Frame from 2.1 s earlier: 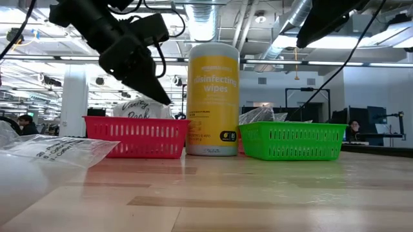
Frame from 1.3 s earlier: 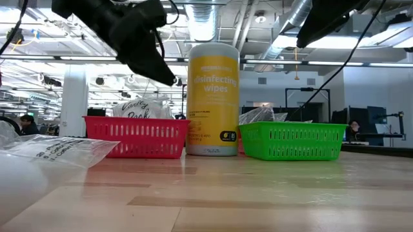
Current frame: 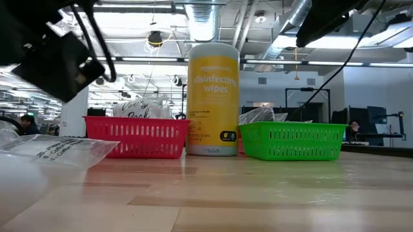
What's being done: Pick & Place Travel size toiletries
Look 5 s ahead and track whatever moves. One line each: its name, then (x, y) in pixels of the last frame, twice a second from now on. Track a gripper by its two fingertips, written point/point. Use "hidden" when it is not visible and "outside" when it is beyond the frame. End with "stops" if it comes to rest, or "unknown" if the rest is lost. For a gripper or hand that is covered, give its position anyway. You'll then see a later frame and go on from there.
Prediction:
white Vanity Pack plastic pouch: (31, 173) (29, 173) (28, 173) (27, 173) (26, 175) (31, 149) (68, 78) (132, 39) (172, 54) (180, 70) (175, 85)
robot's left gripper: (67, 98)/(15, 68) (37, 131)/outside (2, 168)/outside (6, 184)/outside outside outside (79, 27)/(78, 27) outside (175, 18)/(175, 18) (179, 35)/(179, 35) (176, 51)/(176, 51)

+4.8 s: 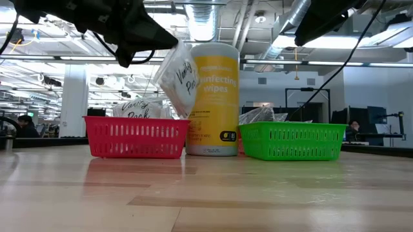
white Vanity Pack plastic pouch: (177, 81) (172, 91) (167, 100) (164, 104) stops
robot's left gripper: (178, 45)/(178, 45) (175, 55)/(175, 55) (168, 69)/(168, 69) (162, 92)/(162, 92) (162, 88)/(163, 88) (159, 70)/(161, 66) (135, 74)/(135, 69) (129, 51)/(128, 46) (136, 51)/(136, 46) (135, 56)/(134, 52) (139, 61)/(140, 58)
robot's right gripper: (297, 39)/(296, 45) (297, 39)/(296, 45) (297, 39)/(296, 45) (296, 39)/(295, 45) (296, 39)/(295, 45) (291, 38)/(290, 42) (296, 55)/(296, 56) (303, 40)/(302, 45) (302, 34)/(300, 40) (306, 37)/(305, 43) (286, 52)/(288, 55)

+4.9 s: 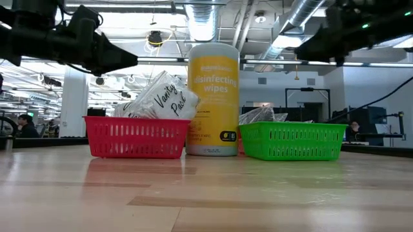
robot's left gripper: (138, 62)/(139, 59) (141, 62)/(142, 58) (141, 62)/(142, 59) (140, 66)/(142, 64) (141, 68)/(142, 66) (141, 75)/(143, 74) (141, 75)/(143, 73) (141, 75)/(142, 74) (153, 75)/(155, 74) (180, 95)/(181, 94) (191, 113)/(192, 112)
robot's right gripper: (293, 52)/(295, 56) (260, 80)/(262, 83) (223, 110)/(225, 113) (217, 117)/(219, 119) (212, 120)/(217, 123) (206, 129)/(211, 132) (210, 128)/(215, 132) (206, 129)/(212, 134) (204, 109)/(208, 114) (219, 95)/(221, 99) (223, 94)/(224, 97)

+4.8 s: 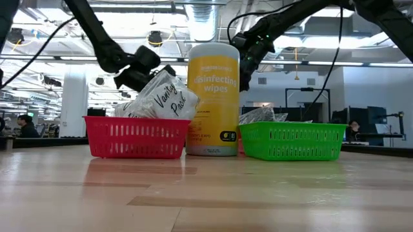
robot's left gripper: (188, 107)/(189, 106) (196, 122)/(196, 121) (201, 129)/(201, 129) (203, 138)/(203, 138) (206, 136)/(205, 137) (209, 134)/(208, 135) (207, 126)/(207, 123) (208, 138)/(207, 139) (211, 143)/(210, 143) (200, 148)/(199, 149) (194, 144)/(194, 144)

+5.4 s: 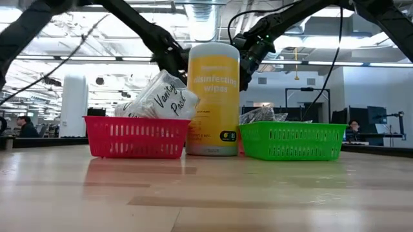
small clear cotton swab packet: hidden hidden (171, 42) (174, 32) (176, 24) (177, 18) (177, 18) (181, 21) (205, 26) (253, 27) (277, 57)
robot's left gripper: (188, 121)/(188, 121) (176, 84)/(176, 84) (169, 54)/(170, 53) (176, 35)/(177, 34) (178, 30)/(178, 28) (178, 25)/(178, 23) (179, 23)/(179, 21) (179, 24)/(180, 21) (173, 25)/(173, 20) (169, 19)/(169, 14) (170, 19)/(169, 14)
robot's right gripper: (224, 94)/(224, 97) (216, 80)/(216, 84) (206, 46)/(203, 52) (197, 20)/(192, 28) (188, 9)/(183, 17) (183, 8)/(179, 15) (176, 3)/(173, 9) (175, 8)/(173, 11) (198, 13)/(196, 16) (247, 10)/(244, 15) (266, 43)/(264, 47)

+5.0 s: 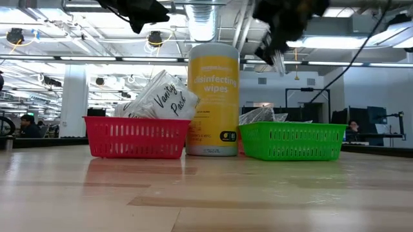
small clear cotton swab packet: (278, 60) (278, 92) (287, 91) (288, 93) (288, 97) hidden hidden hidden hidden hidden hidden
robot's left gripper: (170, 19)/(169, 14) (171, 22)/(172, 17) (174, 14)/(175, 9) (174, 11)/(176, 5) (174, 10)/(176, 4) (174, 10)/(176, 4) (162, 11)/(164, 6) (127, 35)/(127, 29) (119, 69)/(120, 65) (117, 91)/(118, 86) (117, 96)/(118, 92)
robot's right gripper: (268, 49)/(266, 53) (266, 84)/(265, 87) (276, 78)/(274, 82) (275, 84)/(274, 89) (274, 85)/(273, 91) (273, 82)/(272, 96) (266, 49)/(266, 63) (285, 40)/(285, 49) (301, 65)/(303, 71) (313, 82)/(315, 87) (314, 87)/(315, 94)

